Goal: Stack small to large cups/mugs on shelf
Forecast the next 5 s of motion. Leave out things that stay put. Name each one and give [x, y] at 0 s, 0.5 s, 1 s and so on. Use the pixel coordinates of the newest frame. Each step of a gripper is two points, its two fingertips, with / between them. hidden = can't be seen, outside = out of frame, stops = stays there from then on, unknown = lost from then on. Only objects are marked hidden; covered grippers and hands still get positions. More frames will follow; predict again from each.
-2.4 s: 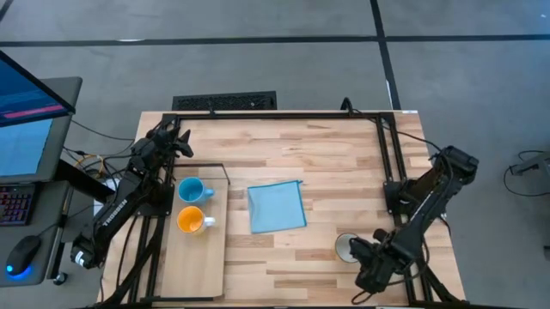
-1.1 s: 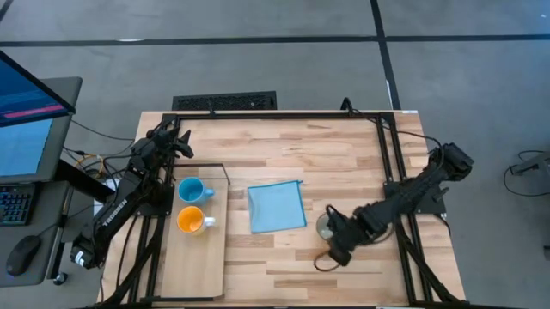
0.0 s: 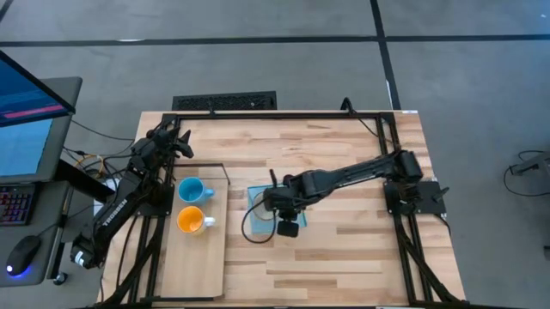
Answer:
white mug: [266, 206] [248, 210] [242, 223] [233, 228] [230, 242] [223, 252] [221, 250] [220, 252] [218, 255] [216, 258] [213, 259]
robot's right gripper: [282, 214]/[283, 210] [264, 215]/[264, 211] [257, 229]/[257, 225] [248, 236]/[248, 232] [244, 248]/[245, 244] [237, 260]/[237, 255] [236, 256]/[236, 252] [235, 256]/[235, 252] [234, 261]/[234, 256] [233, 262]/[233, 256] [230, 264]/[230, 258]

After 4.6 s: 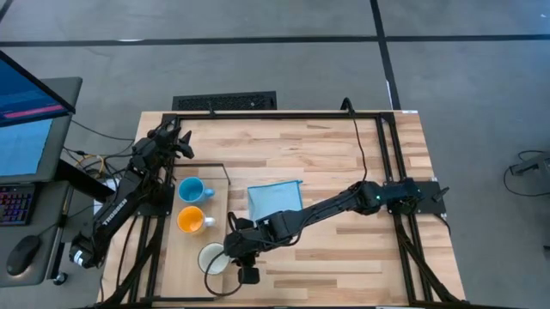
white mug: [215, 258] [212, 259] [209, 260] [206, 260] stops
robot's right gripper: [232, 262]/[232, 256] [230, 264]/[229, 258] [228, 263]/[228, 256] [224, 265]/[223, 258] [224, 265]/[223, 258] [224, 265]/[224, 259] [225, 266]/[224, 256] [221, 268]/[220, 252] [222, 266]/[221, 249] [235, 266]/[234, 251] [233, 258]/[234, 242]

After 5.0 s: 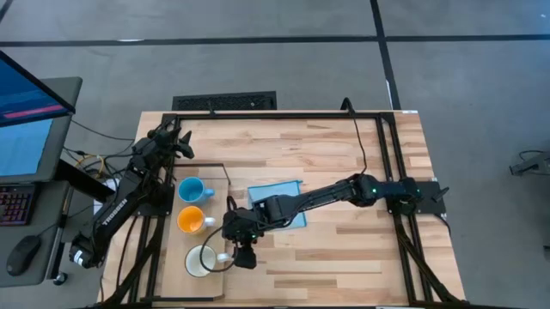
white mug: [204, 260] [203, 261] [201, 261] [200, 261] [198, 261] [197, 261] [196, 261] [195, 262] stops
robot's right gripper: [233, 258]/[234, 242] [225, 264]/[225, 248] [232, 259]/[233, 244] [230, 257]/[231, 242] [229, 257]/[230, 242] [224, 262]/[224, 246] [226, 253]/[228, 238] [220, 257]/[222, 242] [225, 256]/[226, 241] [223, 259]/[225, 244] [222, 260]/[223, 245]

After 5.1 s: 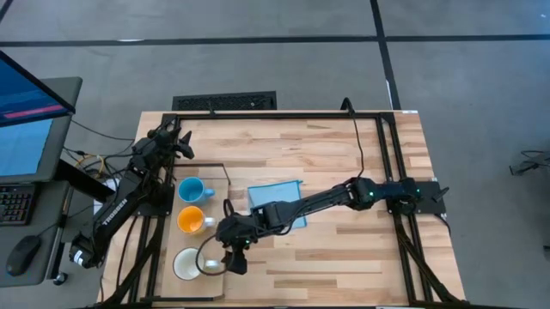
robot's left gripper: [182, 128]/[191, 131] [182, 128]/[191, 131] [182, 128]/[191, 131] [182, 128]/[191, 131] [182, 128]/[191, 131] [182, 128]/[191, 131] [186, 124]/[194, 128] [162, 106]/[172, 111] [158, 108]/[167, 113] [156, 108]/[166, 112] [161, 108]/[171, 112]
robot's right gripper: [222, 261]/[223, 246] [220, 265]/[222, 250] [217, 266]/[218, 250] [216, 265]/[217, 250] [229, 254]/[231, 240] [227, 184]/[231, 170] [232, 124]/[239, 108] [274, 82]/[285, 65] [319, 62]/[331, 48] [370, 63]/[371, 62] [376, 100]/[377, 100]

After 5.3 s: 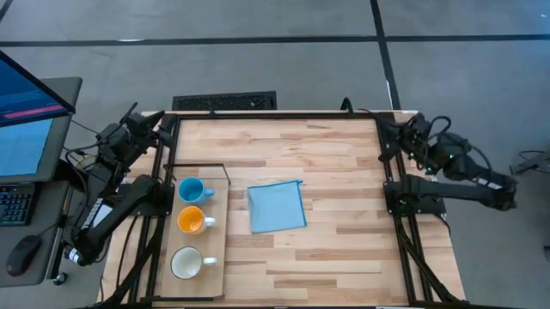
robot's left gripper: [163, 110]/[173, 114] [169, 114]/[178, 117] [172, 123]/[181, 125] [171, 126]/[181, 128] [174, 125]/[183, 127] [177, 126]/[186, 129] [178, 126]/[187, 129] [182, 128]/[184, 129] stops
robot's right gripper: [376, 118]/[376, 118] [371, 131]/[371, 130] [370, 132]/[370, 132] [370, 133]/[370, 133] [365, 137]/[366, 136] [357, 141]/[357, 140] [353, 144]/[353, 144] stops

